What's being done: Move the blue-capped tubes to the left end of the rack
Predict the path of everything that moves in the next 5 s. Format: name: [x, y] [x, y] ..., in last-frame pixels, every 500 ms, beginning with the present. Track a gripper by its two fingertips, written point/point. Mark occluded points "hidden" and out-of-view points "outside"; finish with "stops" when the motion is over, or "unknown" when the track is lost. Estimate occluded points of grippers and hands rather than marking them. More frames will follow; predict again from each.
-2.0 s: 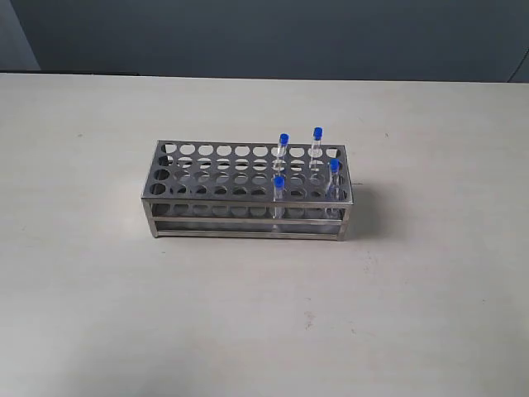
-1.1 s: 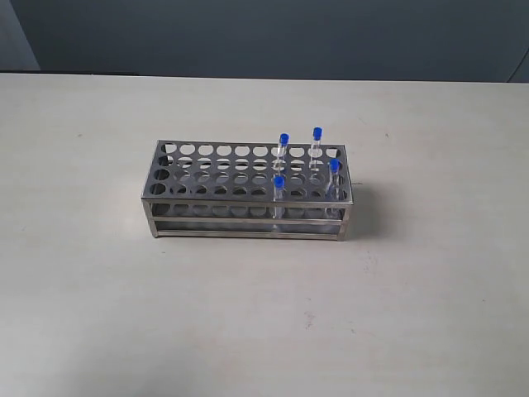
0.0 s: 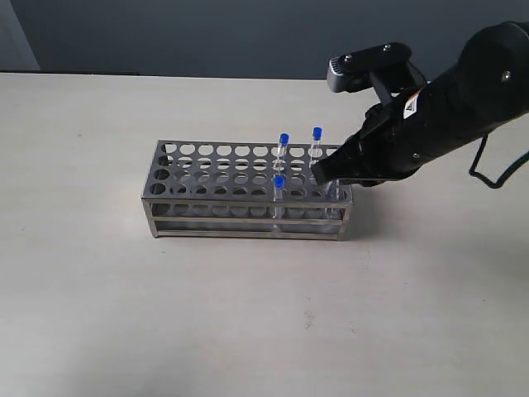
blue-capped test tube: [332, 190] [332, 190] [332, 190] [334, 177] [333, 119] [272, 71] [162, 97] [163, 128] [170, 151] [171, 158] [171, 161]
robot's right gripper: [339, 175]/[350, 171] [317, 162]/[346, 152] [314, 171]/[342, 161] [325, 162]/[335, 158] [338, 105]/[350, 100] [266, 27]/[277, 22] [136, 85]/[145, 79] [144, 98]/[152, 92] [153, 125]/[163, 119] [151, 131]/[175, 119] [213, 111]/[240, 95]

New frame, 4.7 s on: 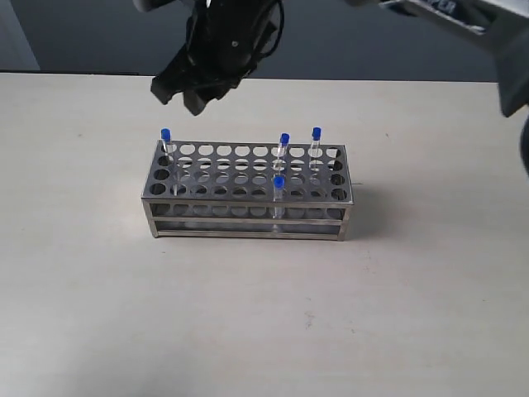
blue-capped test tube: [278, 203] [278, 203] [278, 203] [278, 203] [279, 203] [282, 169] [264, 118] [200, 110] [175, 133] [172, 141] [168, 147]
robot's right gripper: [180, 113]/[205, 99] [233, 145]/[259, 129] [260, 203]/[284, 186] [259, 186]/[279, 171] [265, 188]/[274, 181] [266, 154]/[275, 147] [252, 107]/[262, 99] [176, 88]/[186, 82] [163, 115]/[172, 109] [163, 129]/[172, 123] [154, 140]/[163, 134]

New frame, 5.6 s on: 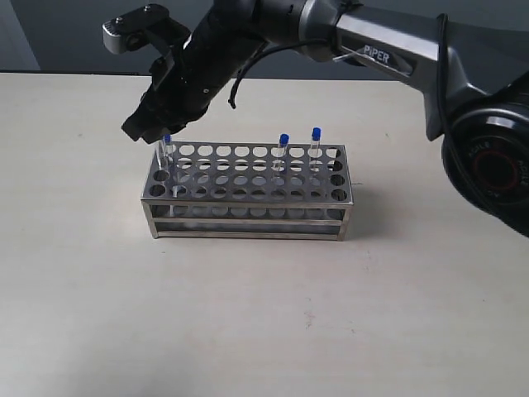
blue-capped test tube: [160, 154] [164, 170] stops
blue-capped test tube: [280, 162] [280, 162] [280, 162] [280, 162] [280, 162] [280, 162] [280, 162] [280, 162] [280, 143] [250, 129] [209, 127]
robot's right gripper: [140, 142]/[148, 137] [139, 158]/[152, 150] [132, 157]/[151, 146] [204, 124]/[222, 108] [263, 95]/[283, 84] [255, 124]/[275, 116] [271, 136]/[291, 128] [274, 154]/[287, 149] [276, 131]/[284, 127] [264, 96]/[274, 92] [206, 117]/[216, 111]

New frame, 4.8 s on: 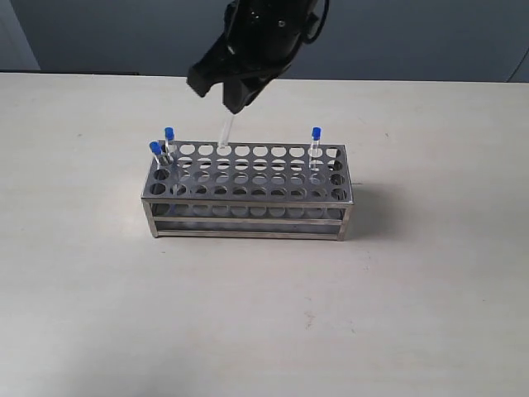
blue-capped test tube: [228, 123] [181, 133] [165, 152] [163, 148] [164, 137] [167, 128] [177, 122] [178, 146] [173, 166] [169, 175] [165, 178]
robot's right gripper: [226, 108]/[235, 102] [177, 112]/[186, 106] [157, 140]/[166, 134] [156, 154]/[165, 148] [166, 123]/[175, 117] [163, 126]/[173, 120] [181, 104]/[191, 98] [181, 144]/[191, 138] [170, 163]/[180, 157] [171, 176]/[180, 170] [169, 181]/[178, 174]

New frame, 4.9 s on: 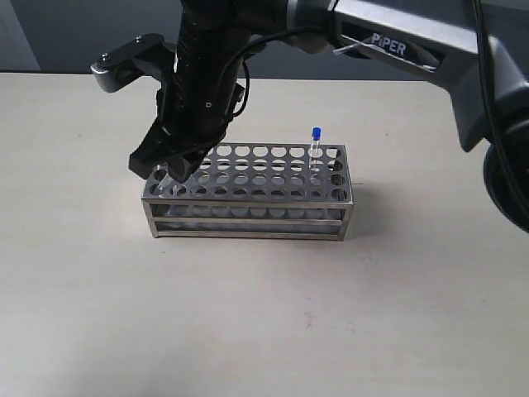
blue-capped test tube: [167, 178] [158, 177] [155, 179] [158, 191] stops
robot's right gripper: [171, 180]/[179, 173] [153, 171]/[162, 164] [143, 170]/[152, 164] [145, 180]/[154, 174] [132, 190]/[158, 173] [214, 129]/[237, 109] [295, 120]/[319, 111] [305, 139]/[328, 131] [308, 140]/[310, 139] [298, 143]/[320, 136] [314, 139]/[319, 137]

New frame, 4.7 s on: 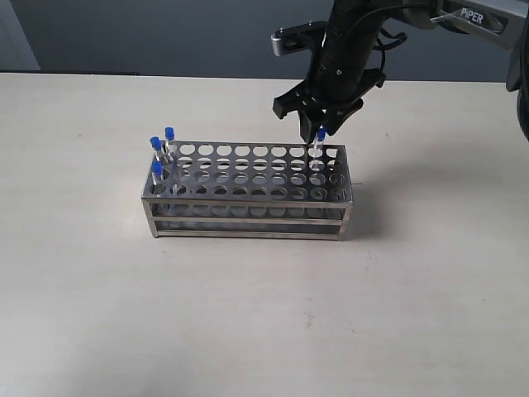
blue-capped test tube: [316, 157] [316, 158] [317, 159] [318, 149] [320, 123] [286, 103] [214, 120] [188, 142] [169, 155] [166, 151] [166, 159]
robot's right gripper: [300, 143]/[323, 135] [311, 139]/[313, 139] [300, 139]/[325, 131] [310, 150]/[319, 147] [317, 102]/[326, 99] [280, 89]/[289, 84] [190, 97]/[199, 91] [156, 125]/[166, 119] [154, 144]/[162, 138] [155, 135]/[163, 129] [157, 142]/[165, 136]

